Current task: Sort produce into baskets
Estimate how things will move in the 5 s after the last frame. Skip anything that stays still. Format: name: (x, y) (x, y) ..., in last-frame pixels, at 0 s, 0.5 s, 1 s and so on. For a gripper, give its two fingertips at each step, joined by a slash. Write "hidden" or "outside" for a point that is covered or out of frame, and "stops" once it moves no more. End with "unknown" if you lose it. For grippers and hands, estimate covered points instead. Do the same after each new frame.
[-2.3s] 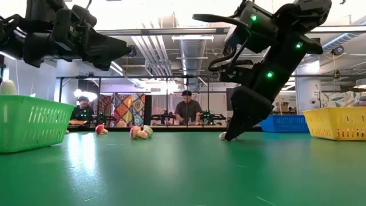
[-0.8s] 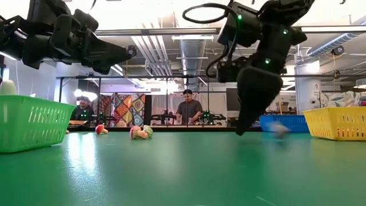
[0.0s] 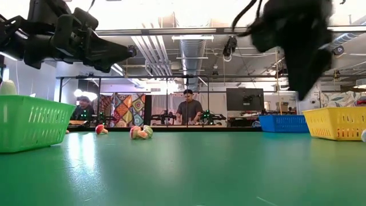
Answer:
white toy mushroom: (365, 136) (365, 136) hidden hidden hidden (241, 82) (264, 97) hidden hidden hidden hidden
pink-capped toy mushroom: (138, 133) (138, 133) (138, 133) (138, 133) (138, 133) (138, 133) (138, 133) (138, 133) (138, 133) (135, 133) (123, 134)
robot's left gripper: (131, 54)/(127, 50) (137, 37)/(134, 34) (149, 43)/(147, 41) (152, 45)/(150, 42) (137, 19)/(131, 14) (121, 10)/(114, 5) (111, 9)/(103, 2) (107, 0)/outside (109, 4)/outside (116, 13)/(109, 8) (118, 32)/(111, 26)
robot's right gripper: (288, 89)/(296, 97) outside outside outside (365, 128)/outside (236, 74)/(239, 74) (280, 111)/(283, 110) (274, 111)/(282, 109) (205, 84)/(211, 85) (151, 119)/(157, 119) (144, 132)/(150, 130)

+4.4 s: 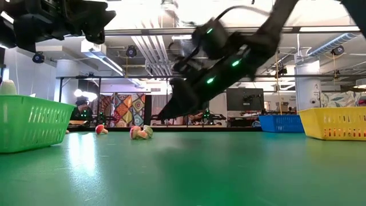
green-capped toy mushroom: (147, 132) (147, 132) (145, 129) (160, 113) (213, 87) (240, 89) (252, 97) hidden hidden hidden hidden
pink-capped toy mushroom: (138, 133) (126, 134) (122, 134) stops
robot's left gripper: (115, 11)/(108, 6) (117, 26)/(111, 21) (119, 34)/(112, 29) (119, 35)/(112, 29) (114, 27)/(106, 21) (106, 16)/(97, 10) (103, 14)/(94, 9) (111, 29)/(106, 25) (111, 29)/(106, 24) (110, 32)/(105, 26) (109, 42)/(103, 38)
robot's right gripper: (163, 115)/(169, 114) (143, 130)/(149, 129) (146, 134)/(150, 132) (160, 103)/(162, 104) (215, 74)/(217, 74) (244, 87)/(247, 87) (251, 93)/(254, 92) (270, 104)/(273, 104) (277, 119)/(285, 117) (252, 87)/(264, 86) (183, 72)/(193, 76)

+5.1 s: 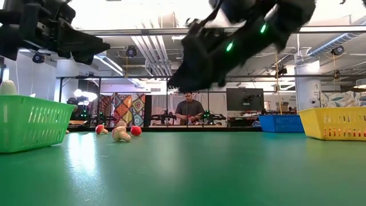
pink-capped toy mushroom: (121, 134) (121, 133) (121, 132) (141, 101) (250, 102) hidden hidden hidden hidden hidden hidden
robot's left gripper: (108, 46)/(103, 42) (109, 38)/(103, 34) (107, 34)/(102, 30) (105, 29)/(99, 24) (100, 32)/(94, 26) (99, 31)/(93, 25) (99, 29)/(93, 23) (98, 27)/(92, 21) (98, 17)/(92, 11) (97, 16)/(89, 9) (95, 21)/(88, 14)
robot's right gripper: (170, 86)/(181, 89) (119, 120)/(132, 120) (119, 134)/(126, 133) (140, 104)/(143, 105) (250, 103)/(252, 103) (277, 116)/(280, 116) (271, 114)/(280, 113) (239, 89)/(248, 91) (317, 56)/(326, 67) outside outside

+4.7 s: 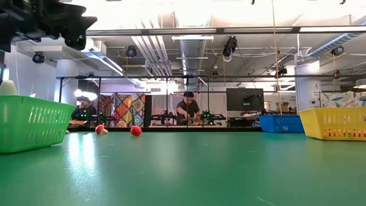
robot's right gripper: outside outside outside outside (274, 69)/(278, 68) (269, 108)/(274, 107) (273, 119)/(278, 118) (263, 109)/(274, 108) (233, 65)/(242, 72) outside outside

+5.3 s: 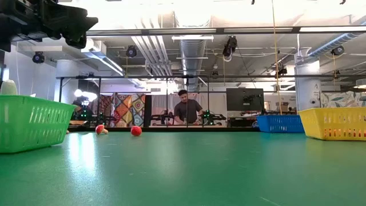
robot's right gripper: outside outside outside outside outside (323, 83)/(323, 83) (274, 99)/(277, 98) (270, 117)/(272, 116) (262, 104)/(271, 101) (263, 59)/(267, 64) outside

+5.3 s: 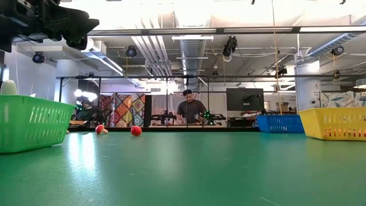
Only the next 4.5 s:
robot's left gripper: (98, 22)/(90, 16) (98, 22)/(90, 16) (98, 22)/(90, 16) (98, 22)/(90, 16) (98, 22)/(90, 16) (98, 22)/(90, 16) (98, 22)/(90, 16) (98, 22)/(90, 16) (98, 21)/(91, 15) (106, 29)/(101, 23)
robot's right gripper: outside outside outside outside outside outside (260, 50)/(262, 49) (274, 98)/(277, 98) (275, 119)/(280, 117) (239, 86)/(246, 85)

